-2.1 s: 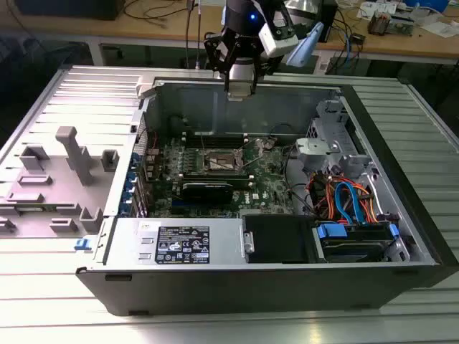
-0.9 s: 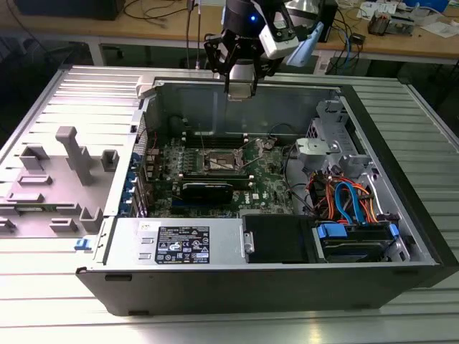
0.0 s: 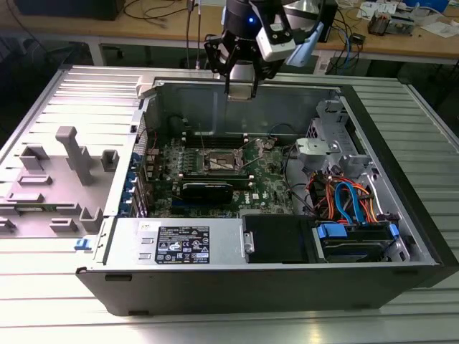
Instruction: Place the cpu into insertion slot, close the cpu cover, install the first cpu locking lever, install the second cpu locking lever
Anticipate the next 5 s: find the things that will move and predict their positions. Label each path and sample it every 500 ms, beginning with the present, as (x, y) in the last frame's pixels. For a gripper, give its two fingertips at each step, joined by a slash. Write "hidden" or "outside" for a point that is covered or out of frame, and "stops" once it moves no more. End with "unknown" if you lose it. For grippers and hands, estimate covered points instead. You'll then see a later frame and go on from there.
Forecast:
square silver CPU: (240, 93) (240, 95) (240, 96) (240, 98) (240, 100) (240, 102) stops
gripper: (251, 94)/(229, 92) (252, 95)/(229, 92) (252, 97)/(230, 93) (252, 100)/(230, 96) (252, 102)/(230, 97) (252, 105)/(231, 99) stops

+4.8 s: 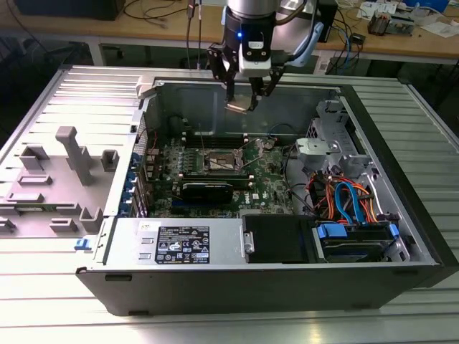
square silver CPU: (240, 105) (237, 105) (237, 107) (236, 110) (234, 111) (232, 113) (231, 115) (230, 116) (230, 118) (230, 119) (230, 122)
gripper: (252, 107)/(231, 100) (250, 109)/(230, 101) (249, 111)/(230, 103) (249, 114)/(230, 105) (246, 116)/(228, 107) (244, 117)/(226, 108) (243, 119)/(225, 110) (242, 120)/(224, 111) (241, 122)/(224, 112) (241, 124)/(225, 113) (241, 126)/(225, 115)

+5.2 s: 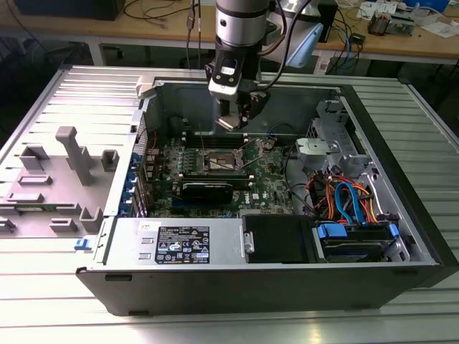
gripper: (241, 126)/(225, 115) (240, 128)/(226, 117) (240, 130)/(227, 117) (240, 130)/(227, 117) (240, 130)/(227, 117) (240, 130)/(227, 117) (240, 130)/(227, 118) (240, 134)/(228, 121) stops

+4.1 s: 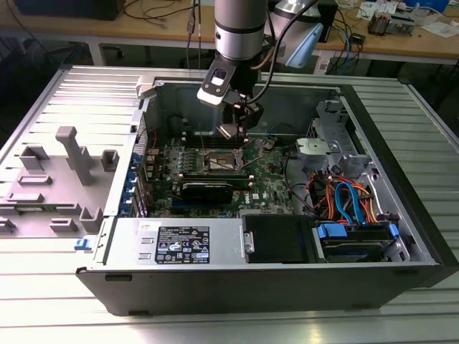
gripper: (239, 136)/(228, 123) (239, 136)/(228, 123) (239, 136)/(228, 123) (239, 136)/(228, 124) (238, 139)/(229, 125) (238, 140)/(230, 127) (237, 142)/(231, 128) (233, 143)/(227, 129) stops

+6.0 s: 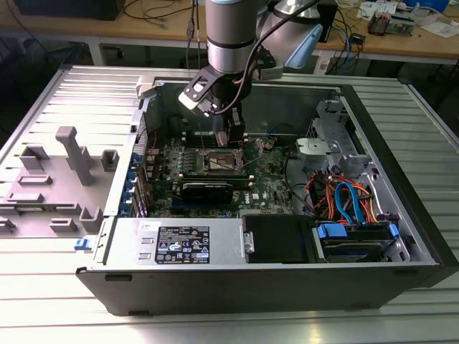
square silver CPU: (227, 138) (227, 140) (227, 142) (225, 144) (223, 147) (222, 150) (222, 150) stops
gripper: (232, 146)/(228, 132) (232, 147)/(228, 133) (231, 150)/(229, 136) (228, 152)/(226, 138) (225, 154)/(224, 140) (225, 157)/(223, 143) (225, 158)/(223, 143) (225, 158)/(223, 143) (225, 158)/(223, 143) (225, 159)/(223, 144) (224, 162)/(224, 147)

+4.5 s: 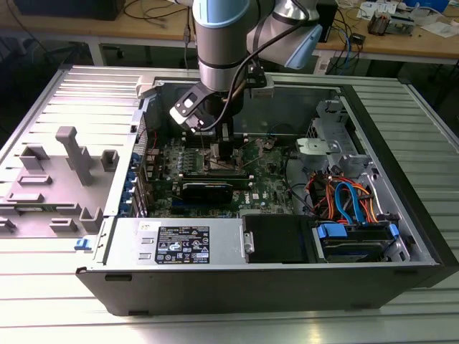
square silver CPU: (222, 151) (221, 154) (221, 156) (221, 158) stops
gripper: (225, 159)/(223, 144) (224, 162)/(224, 147) (224, 165)/(224, 150) stops

